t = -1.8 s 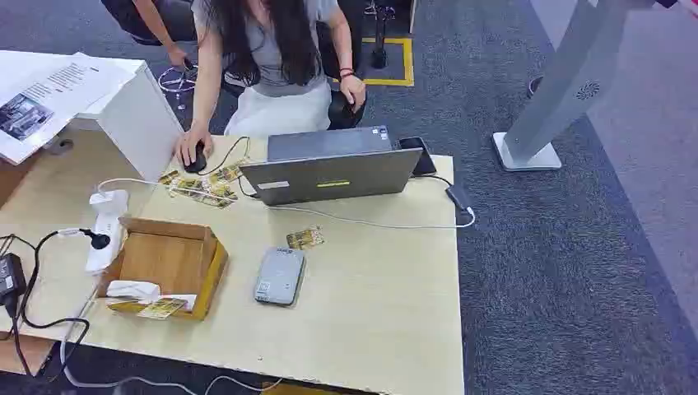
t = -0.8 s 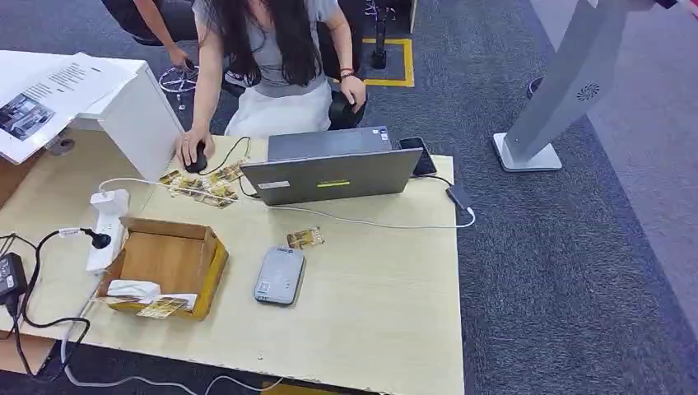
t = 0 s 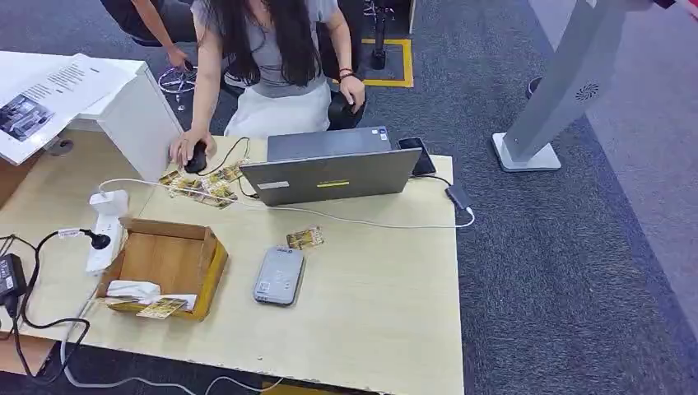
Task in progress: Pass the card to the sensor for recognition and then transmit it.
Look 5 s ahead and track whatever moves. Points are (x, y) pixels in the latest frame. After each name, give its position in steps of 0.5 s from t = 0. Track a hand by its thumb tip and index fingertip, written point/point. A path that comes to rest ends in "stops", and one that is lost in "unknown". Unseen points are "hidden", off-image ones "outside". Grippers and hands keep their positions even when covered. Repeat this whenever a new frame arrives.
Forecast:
yellow printed card: (228, 172) (227, 173) (167, 184) (129, 189) (144, 190) (143, 188) (142, 181) (142, 173) (161, 178) (227, 191) (251, 214)
grey robot hand: outside (58, 251)/(0, 207) (97, 223)/(48, 166) (135, 197)/(103, 129) (142, 200)/(135, 131) (140, 199)/(135, 132) (137, 188)/(133, 144) (135, 175)/(134, 163) (154, 180)/(156, 169) (221, 192)/(224, 181) (243, 216)/(247, 205)
human hand on the left: (209, 156)/(190, 159) (246, 170)/(239, 182) (196, 171)/(187, 181) (161, 169)/(153, 177) (171, 175)/(160, 178) (171, 174)/(160, 177) (166, 172)/(155, 174) (169, 159)/(159, 160) (186, 139)/(178, 144) (195, 138)/(184, 150) (202, 147)/(183, 154)
bystander's hand: (190, 63)/(184, 72) (187, 62)/(183, 71) (187, 61)/(183, 70) (187, 60)/(182, 69) (185, 65)/(180, 75) (193, 27)/(186, 36) (197, 4)/(190, 12) outside outside outside outside

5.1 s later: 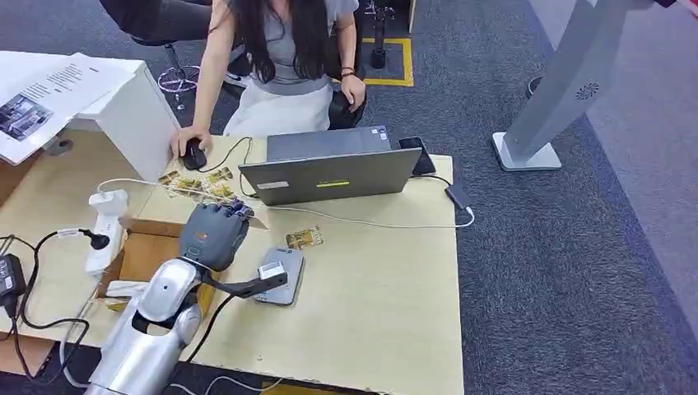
yellow printed card: (253, 219) (251, 235) (258, 245) (261, 256) (262, 264) (242, 236) (163, 173) (87, 128) (93, 131) (101, 135) (123, 118)
grey robot hand: (245, 222)/(249, 211) (244, 235)/(248, 227) (252, 245)/(256, 235) (256, 255)/(260, 246) (256, 263)/(261, 253) (235, 237)/(238, 227) (151, 177)/(151, 166) (72, 134)/(68, 121) (74, 136)/(71, 123) (84, 141)/(81, 128) (99, 160)/(82, 110)
human hand on the left: (204, 150)/(182, 155) (205, 152)/(184, 157) (203, 153)/(182, 158) (201, 154)/(181, 158) (201, 154)/(181, 158) (201, 154)/(180, 158) (200, 148)/(175, 150) (110, 98)/(108, 139) (85, 121)/(86, 140) (95, 130)/(94, 143) (116, 113)/(114, 126)

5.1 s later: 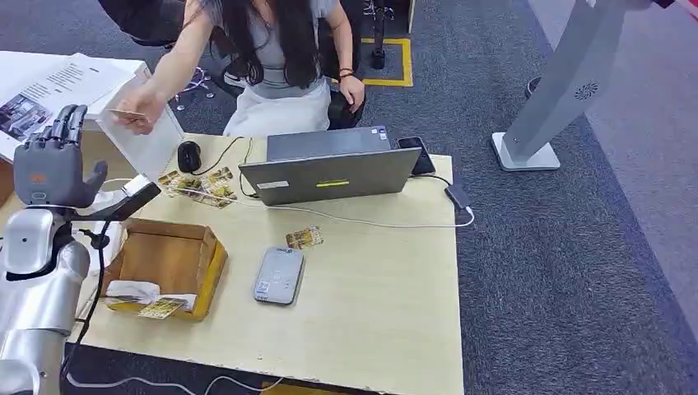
yellow printed card: (128, 115) (230, 157) stops
grey robot hand: (103, 164)/(83, 107) (123, 193)/(100, 131) (124, 196)/(100, 134) (161, 326)/(153, 270) (169, 340)/(168, 278) (168, 338)/(165, 276) (162, 336)/(157, 273) (164, 332)/(158, 270) (164, 330)/(158, 269) (159, 329)/(151, 268) (154, 329)/(145, 267)
human hand on the left: (120, 109)/(118, 122) (234, 125)/(224, 140) (196, 134)/(182, 143) (193, 141)/(181, 153) stops

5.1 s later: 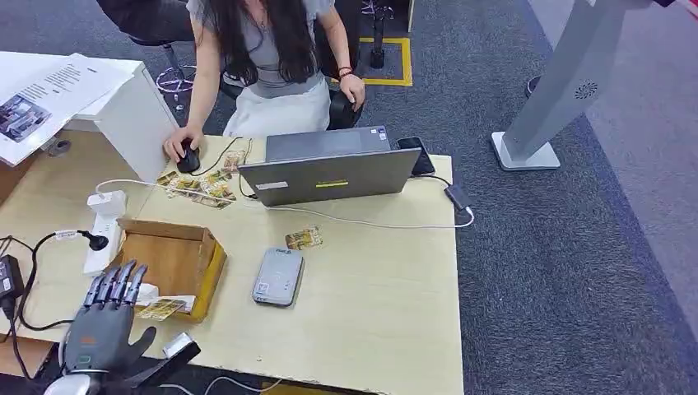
yellow printed card: (116, 300) (116, 300) (113, 301) (122, 301) (128, 273) (134, 244) (125, 210) (94, 167) (63, 124) (190, 161) (220, 174)
yellow printed card: (161, 309) (161, 309) (119, 309) (113, 308) stops
grey robot hand: (153, 328)/(144, 267) (150, 322)/(146, 291) (141, 312)/(144, 302) (140, 314)/(144, 304) (132, 278)/(136, 267) (125, 242)/(129, 230) (107, 203)/(110, 189) (73, 161)/(73, 143) (39, 118)/(36, 97) (66, 152)/(35, 88) (40, 266)/(12, 221)
human hand on the left: (194, 146)/(182, 156) (194, 146)/(182, 156) (194, 146)/(182, 156) (193, 147)/(182, 156) (193, 147)/(182, 156) (193, 147)/(182, 156) (173, 143)/(165, 153) (124, 134)/(123, 145) (75, 124)/(81, 137) (193, 149)/(187, 156) (206, 149)/(193, 158)

